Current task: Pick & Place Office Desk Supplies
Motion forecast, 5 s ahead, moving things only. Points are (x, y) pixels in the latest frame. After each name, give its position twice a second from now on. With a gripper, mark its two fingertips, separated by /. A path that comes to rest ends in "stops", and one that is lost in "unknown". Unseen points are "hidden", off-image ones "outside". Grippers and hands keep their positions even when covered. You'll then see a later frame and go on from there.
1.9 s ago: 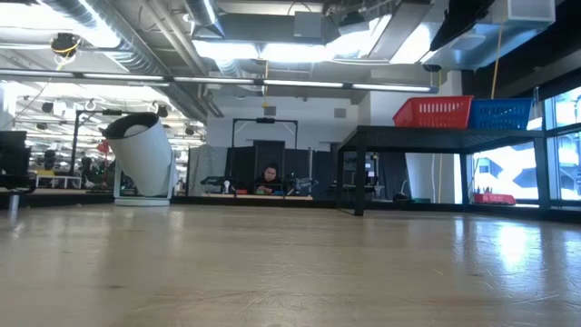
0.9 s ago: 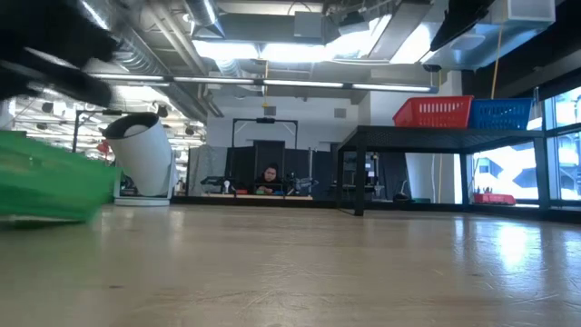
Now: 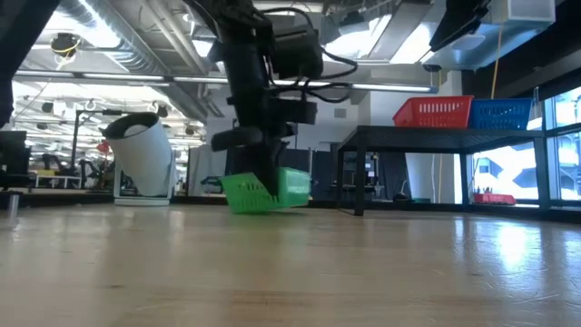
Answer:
green plastic basket: (266, 191) (269, 194) (270, 194) (270, 194) (270, 194) (267, 194) (262, 183) (284, 109) (350, 101) (362, 105) (373, 110)
robot's left gripper: (273, 194)/(273, 194) (281, 188)/(278, 192) (245, 140)/(242, 138) (202, 124)/(202, 124) (162, 94)/(163, 94) (156, 74)/(157, 73) (152, 64)/(153, 63) stops
robot's right gripper: (430, 47)/(431, 52) (425, 52)/(426, 57) (390, 57)/(392, 65) (317, 76)/(322, 85) (267, 139)/(270, 142) (262, 187)/(267, 185) (266, 186)/(267, 186) (289, 80)/(289, 81) (364, 85)/(364, 86) (384, 101)/(383, 101) (395, 104)/(392, 104)

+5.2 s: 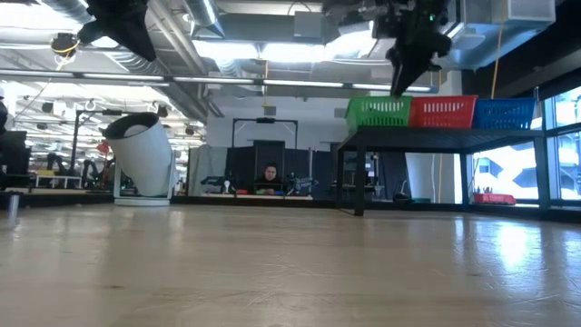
robot's left gripper: (154, 63)/(155, 62) (161, 14)/(162, 13) (157, 12)/(157, 11) (166, 28)/(166, 26) (173, 91)/(173, 90) (168, 115)/(169, 113) stops
robot's right gripper: (396, 100)/(392, 100) (407, 27)/(410, 32) (435, 7)/(435, 17) (427, 27)/(424, 41) (447, 25)/(438, 43) (493, 37)/(475, 57) stops

